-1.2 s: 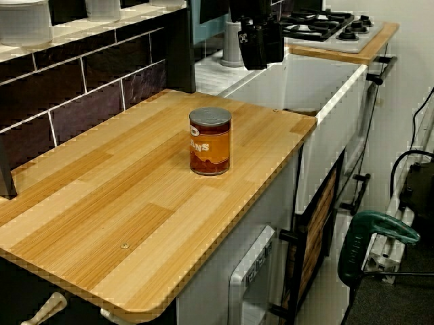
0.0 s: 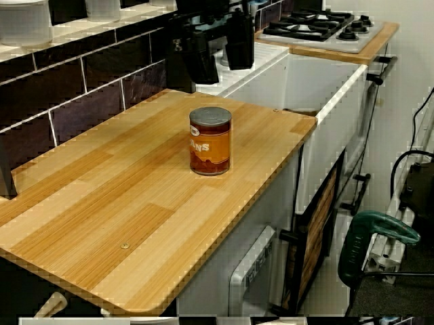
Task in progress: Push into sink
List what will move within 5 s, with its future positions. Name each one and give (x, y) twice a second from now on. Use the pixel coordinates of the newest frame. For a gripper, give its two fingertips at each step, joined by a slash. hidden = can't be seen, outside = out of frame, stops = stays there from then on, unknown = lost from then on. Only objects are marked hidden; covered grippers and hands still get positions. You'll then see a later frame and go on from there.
orange can of beans: (210, 141) (210, 141) (210, 141) (211, 140) (214, 135) (216, 130) (220, 124) (226, 112) (233, 101) (237, 91) (237, 91)
black robot gripper: (207, 83)/(241, 68) (190, 120)/(238, 107) (169, 153)/(225, 140) (155, 173)/(206, 157) (178, 164)/(226, 147) (202, 154)/(247, 137) (214, 147)/(257, 128) (228, 135)/(268, 116) (241, 122)/(279, 103) (250, 111)/(286, 92) (242, 105)/(278, 85)

